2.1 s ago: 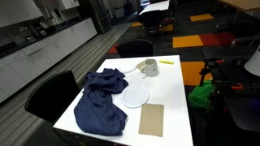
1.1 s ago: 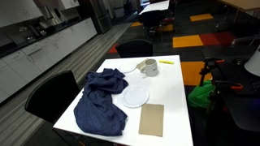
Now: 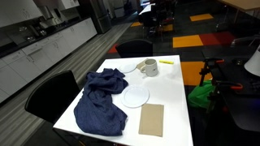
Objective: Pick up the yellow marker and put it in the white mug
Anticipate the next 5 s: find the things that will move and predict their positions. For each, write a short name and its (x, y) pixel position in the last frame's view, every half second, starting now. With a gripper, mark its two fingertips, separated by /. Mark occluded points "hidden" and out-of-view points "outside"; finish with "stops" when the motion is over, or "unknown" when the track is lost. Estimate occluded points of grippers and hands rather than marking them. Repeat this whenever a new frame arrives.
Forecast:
gripper: (164, 20)/(156, 24) (162, 25)/(154, 30) (164, 34)/(157, 40) (167, 41)/(160, 48) (166, 42)/(160, 48) (166, 48)/(160, 54) (166, 54)/(161, 60) (164, 56)/(161, 62) (164, 60)/(162, 63) (163, 61)/(162, 62) (162, 56)/(161, 58)

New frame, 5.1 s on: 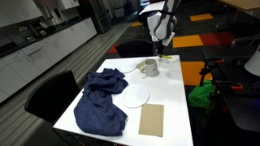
yellow marker: (165, 57) (163, 53) (160, 49) (158, 45) (158, 47) (158, 48) (155, 46) (151, 43) (148, 41) hidden hidden
gripper: (162, 56)/(161, 57) (158, 53)/(157, 54) (156, 48)/(155, 50) (153, 44)/(152, 46) (151, 47)/(151, 49) (152, 49)/(152, 51) (149, 45)/(148, 48) (144, 39)/(143, 41) (145, 37)/(143, 39) (149, 39)/(147, 40) (149, 41)/(147, 42)

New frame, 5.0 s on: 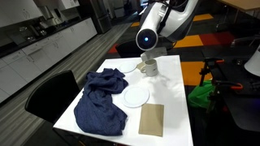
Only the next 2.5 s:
gripper: (149, 41)/(147, 42) (149, 46)/(146, 47) (149, 52)/(147, 53) (151, 56)/(145, 59) (152, 55)/(141, 60) (148, 46)/(136, 51)

